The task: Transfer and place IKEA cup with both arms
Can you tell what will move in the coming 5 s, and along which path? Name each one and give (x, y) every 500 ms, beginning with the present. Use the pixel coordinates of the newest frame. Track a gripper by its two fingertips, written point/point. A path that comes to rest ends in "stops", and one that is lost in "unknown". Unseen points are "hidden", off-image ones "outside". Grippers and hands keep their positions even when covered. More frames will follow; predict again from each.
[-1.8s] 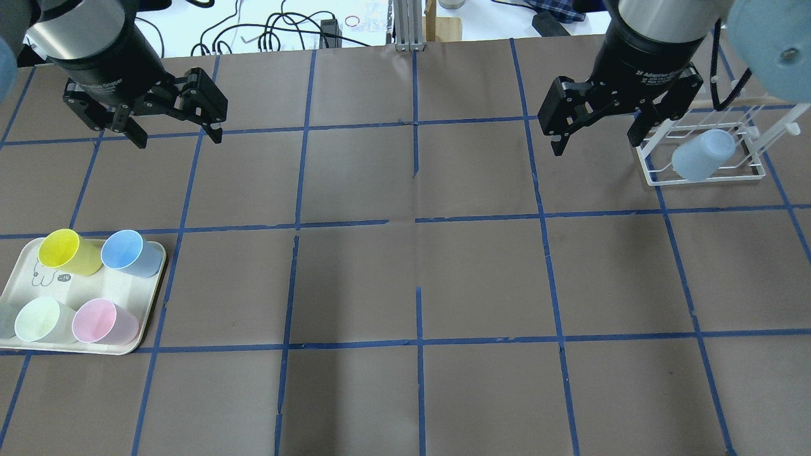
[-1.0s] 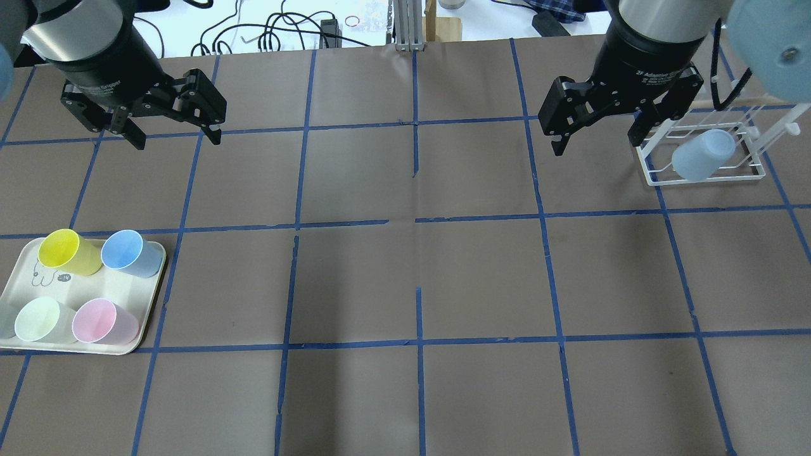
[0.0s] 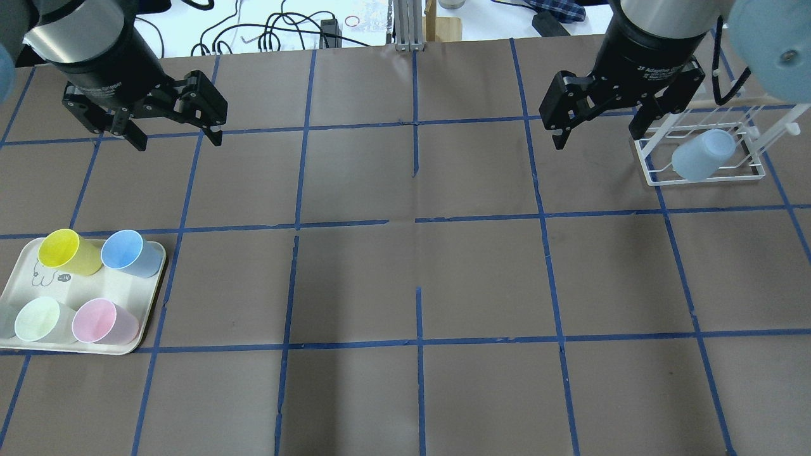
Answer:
light blue cup: (703, 155) (703, 155) (703, 155) (703, 155) (703, 155) (703, 155) (703, 155) (701, 156) (706, 150) (719, 140) (690, 136)
robot's right gripper: (561, 141)/(631, 134) (604, 125)/(677, 121) (689, 102)/(761, 91) (731, 98)/(794, 80) (704, 120)/(756, 107) (689, 142)/(739, 129) (683, 147)/(731, 134) (687, 147)/(726, 137) (694, 141)/(728, 132) (713, 129)/(751, 119) (702, 120)/(741, 110)

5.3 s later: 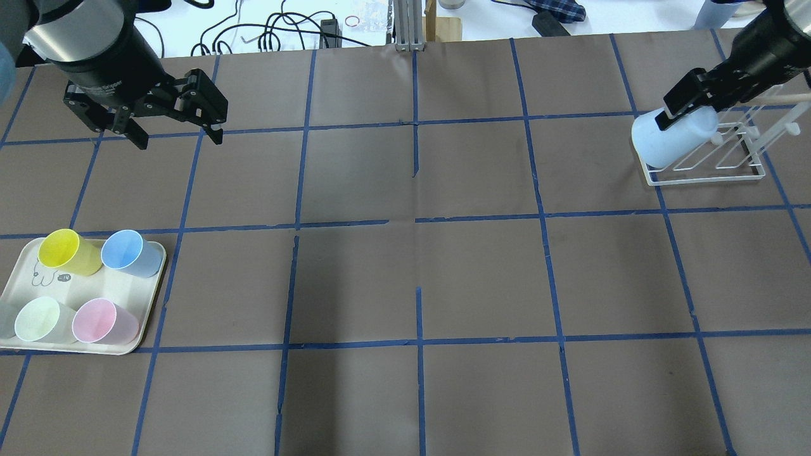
light blue cup: (674, 134) (594, 124) (523, 79) (454, 56) (390, 71) (375, 71) (375, 73) (374, 75) (369, 78) stops
robot's left gripper: (151, 139)/(219, 135) (151, 139)/(219, 135) (151, 139)/(219, 134) (172, 139)/(228, 118) (231, 143)/(257, 95) (300, 146)/(299, 84) (345, 154)/(335, 88) (359, 143)/(344, 75) (363, 145)/(347, 77) (367, 130)/(356, 81) (368, 114)/(363, 93)
robot's right gripper: (658, 122)/(692, 116) (571, 101)/(598, 109) (508, 34)/(525, 66) (443, 17)/(458, 60) (388, 42)/(408, 85) (378, 39)/(398, 83) (378, 40)/(397, 84) (378, 42)/(397, 85) (376, 43)/(396, 86) (365, 49)/(386, 91) (364, 52)/(385, 94)

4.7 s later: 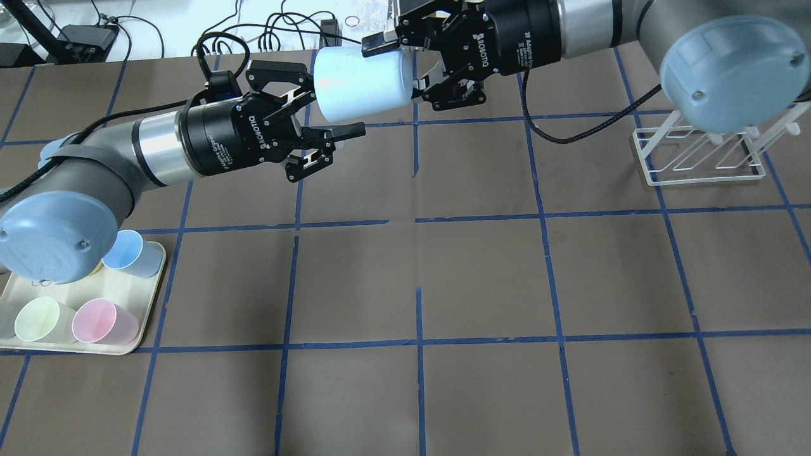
light blue cup: (362, 82) (365, 81) (367, 79) (351, 95) (312, 130) (230, 191) (146, 226) (70, 222) (7, 224) (2, 233) (5, 239)
robot's left gripper: (368, 124)/(358, 82) (367, 108)/(365, 101) (366, 107)/(365, 103) (352, 113)/(351, 110) (310, 146)/(310, 144) (224, 196)/(225, 195) (127, 223)/(129, 222) (36, 208)/(38, 208) outside outside outside
robot's right gripper: (364, 50)/(386, 92) (363, 52)/(384, 94) (364, 31)/(395, 94) (412, 8)/(442, 70) (466, 40)/(507, 86) (537, 113)/(597, 127) (559, 121)/(627, 117) (561, 99)/(629, 93) (576, 116)/(645, 107) stops

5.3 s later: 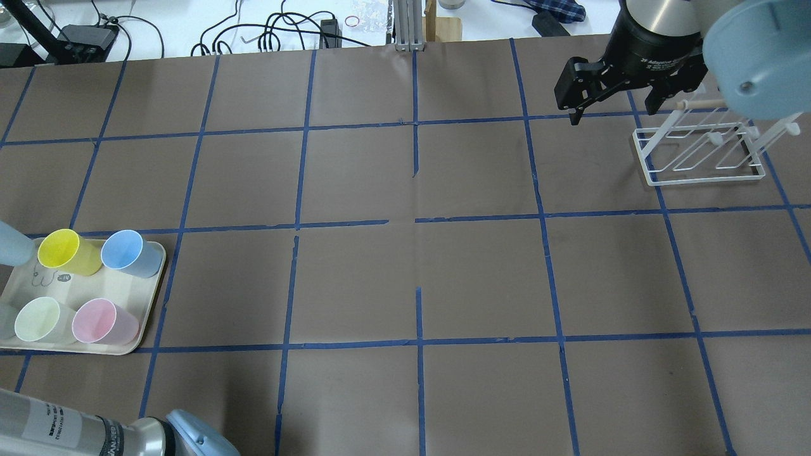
robot's left gripper: outside outside (0, 231)/(2, 231) outside/(7, 232) outside (13, 142)/(56, 146) (103, 119)/(158, 117) (171, 126)/(233, 119) (170, 131)/(237, 123) (151, 126)/(219, 117) (147, 127)/(215, 117)
robot's right gripper: (576, 117)/(646, 108) (576, 117)/(646, 109) (564, 114)/(632, 109) (558, 114)/(625, 110) stops

